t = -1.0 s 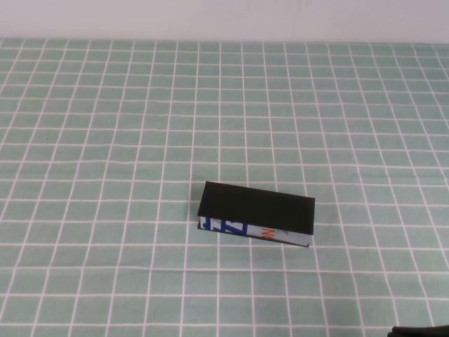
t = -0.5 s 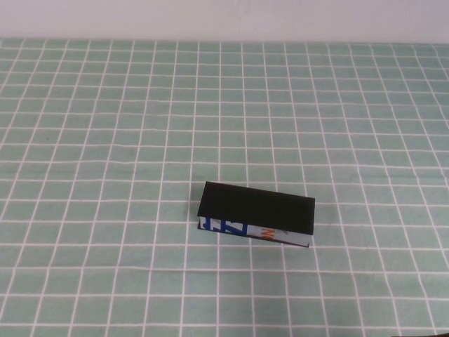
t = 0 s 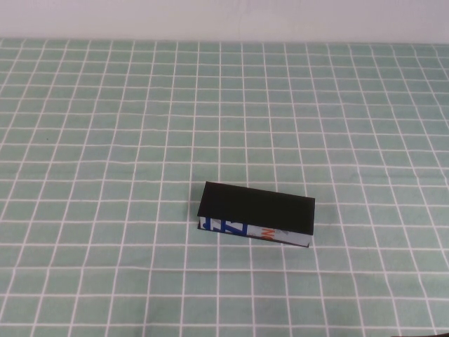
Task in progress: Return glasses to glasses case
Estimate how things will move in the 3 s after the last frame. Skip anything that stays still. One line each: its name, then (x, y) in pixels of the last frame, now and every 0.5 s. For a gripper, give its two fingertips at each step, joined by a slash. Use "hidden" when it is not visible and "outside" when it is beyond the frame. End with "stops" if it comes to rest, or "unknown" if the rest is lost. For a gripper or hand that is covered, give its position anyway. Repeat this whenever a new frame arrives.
robot's right gripper: outside outside outside (415, 318)/(415, 318) outside outside outside

